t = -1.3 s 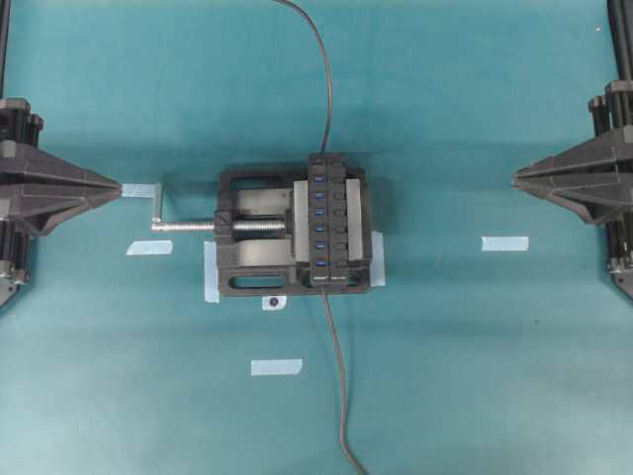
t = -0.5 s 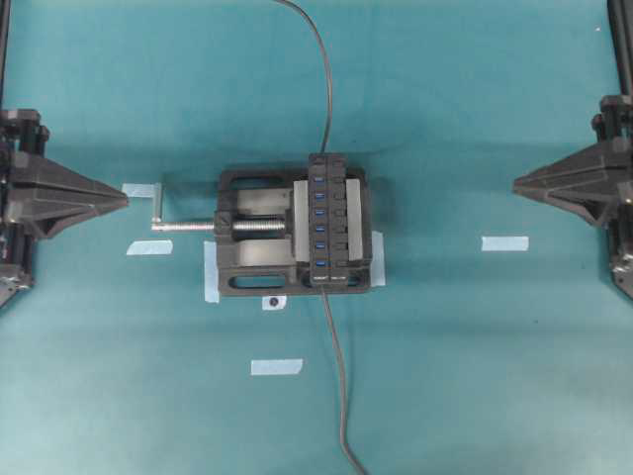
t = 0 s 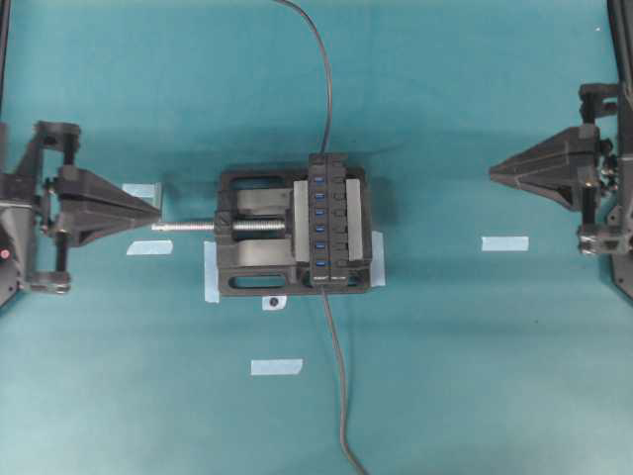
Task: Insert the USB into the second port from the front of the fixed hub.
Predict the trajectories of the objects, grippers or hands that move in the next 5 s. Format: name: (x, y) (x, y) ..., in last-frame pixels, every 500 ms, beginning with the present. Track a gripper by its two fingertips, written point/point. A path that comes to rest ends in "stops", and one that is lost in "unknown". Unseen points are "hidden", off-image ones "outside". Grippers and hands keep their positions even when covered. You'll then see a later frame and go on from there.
robot's left gripper: (153, 204)/(153, 207) (161, 213)/(161, 216) (161, 215)/(161, 217) (161, 214)/(161, 217) (161, 215)/(161, 217) (160, 214)/(160, 217) (156, 214)/(156, 217) (151, 214)/(150, 216) (150, 213)/(149, 216) stops
robot's right gripper: (494, 173)/(494, 173) (475, 153)/(475, 153) (434, 150)/(434, 150) (400, 144)/(400, 144) (368, 148)/(368, 148) (346, 150)/(346, 150) (341, 152)/(341, 152) (335, 154)/(335, 153) (331, 160)/(333, 144) (326, 181)/(334, 126) (309, 177)/(318, 123)

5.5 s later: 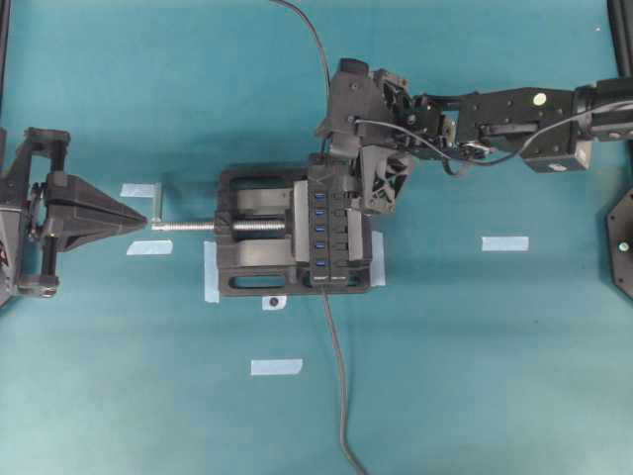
black USB plug with cable: (319, 158) (319, 158) (319, 158) (319, 158) (320, 165) (320, 171) (320, 188) (320, 206) (320, 222) (320, 231) (320, 234)
robot's right gripper: (310, 175)/(318, 127) (318, 161)/(320, 149) (318, 160)/(319, 153) (318, 160)/(319, 153) (324, 154)/(325, 147) (324, 167)/(325, 160) (323, 178)/(324, 171) (320, 205)/(321, 198) (320, 222)/(320, 215) (319, 234)/(319, 227) (319, 239)/(319, 232)

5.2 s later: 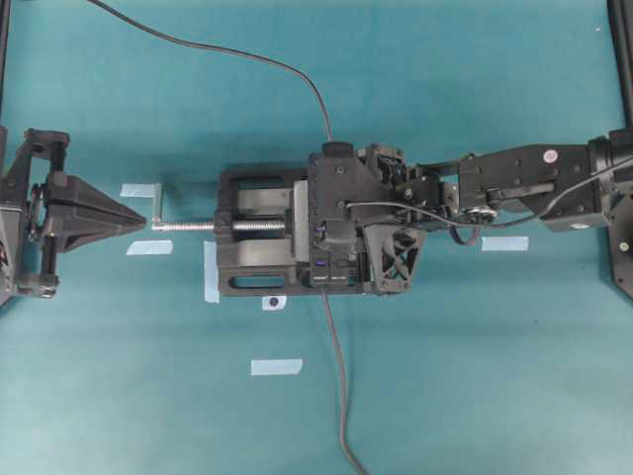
robot's left gripper: (140, 213)/(140, 216) (140, 213)/(140, 216) (140, 214)/(140, 216) (139, 214)/(139, 217) (127, 212)/(127, 214) stops
robot's right gripper: (319, 239)/(319, 233) (319, 241)/(319, 235) (320, 242)/(320, 235) (321, 240)/(321, 234) (319, 241)/(319, 235) (324, 243)/(324, 237) (324, 244)/(324, 238) (324, 245)/(324, 239) (323, 248)/(323, 237) (324, 266)/(324, 221) (324, 266)/(324, 220)

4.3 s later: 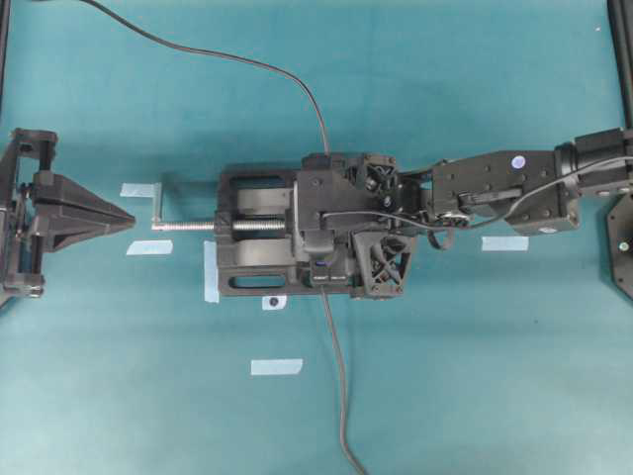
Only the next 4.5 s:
robot's right gripper: (324, 264)/(324, 223) (324, 267)/(324, 222) (327, 259)/(328, 212) (336, 255)/(336, 206) (364, 252)/(363, 202) (374, 252)/(373, 202) stops

